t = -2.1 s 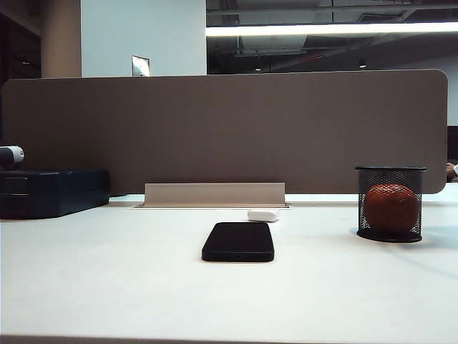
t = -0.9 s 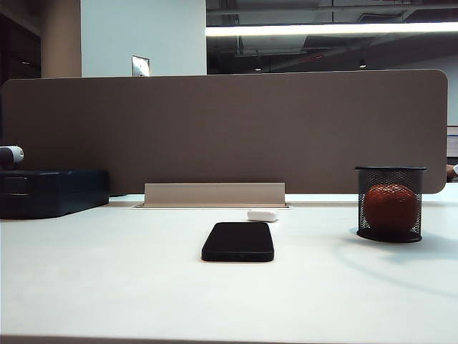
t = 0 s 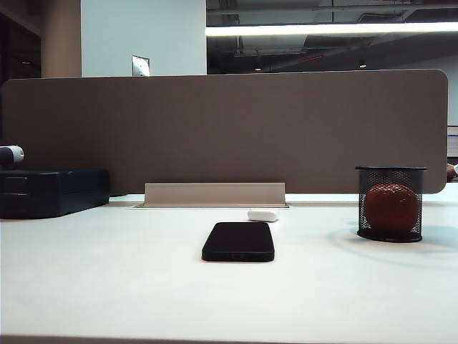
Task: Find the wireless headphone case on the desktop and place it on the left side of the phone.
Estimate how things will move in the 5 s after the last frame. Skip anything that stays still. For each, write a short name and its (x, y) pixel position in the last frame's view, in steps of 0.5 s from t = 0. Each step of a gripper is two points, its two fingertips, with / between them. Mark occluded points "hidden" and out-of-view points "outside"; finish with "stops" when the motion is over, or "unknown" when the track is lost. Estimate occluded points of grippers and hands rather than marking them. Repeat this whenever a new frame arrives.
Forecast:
white wireless headphone case: (263, 216) (263, 216) (263, 216) (263, 216) (263, 216) (263, 216) (263, 216) (265, 214) (266, 214) (271, 206) (269, 167)
robot's right gripper: outside (352, 44)/(359, 48) (311, 99)/(326, 104) (281, 168)/(301, 169) (273, 184)/(295, 182) (252, 201)/(275, 199) (251, 209)/(274, 207) (253, 220)/(273, 217) (258, 219)/(269, 218) (262, 211)/(273, 209) (260, 170)/(272, 170)

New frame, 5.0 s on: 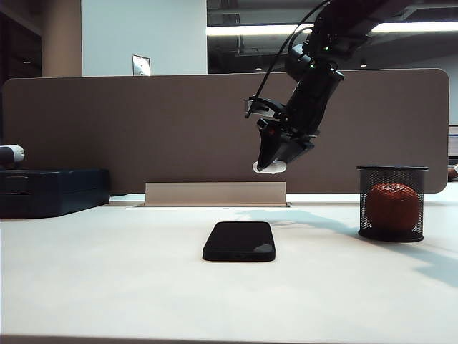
white wireless headphone case: (270, 167) (243, 153) (208, 142) (165, 165) (164, 207) (188, 226) (188, 229) stops
robot's right gripper: (260, 170)/(272, 170) (236, 156)/(248, 160) (198, 136)/(211, 144) (155, 155)/(170, 164) (147, 217)/(166, 220) (175, 236)/(194, 234) (172, 238)/(196, 236) (168, 236)/(200, 235) (163, 170)/(193, 170) (212, 97)/(221, 98) (272, 24)/(272, 24)

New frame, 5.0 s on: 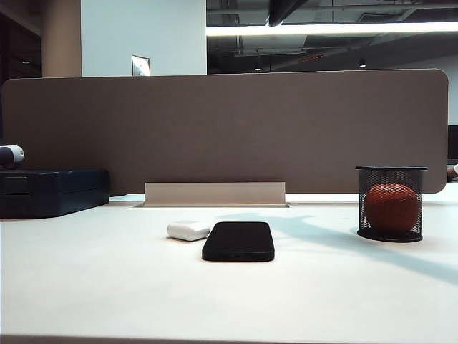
robot's right gripper: (269, 26)/(270, 26) outside outside outside outside outside outside outside outside outside outside

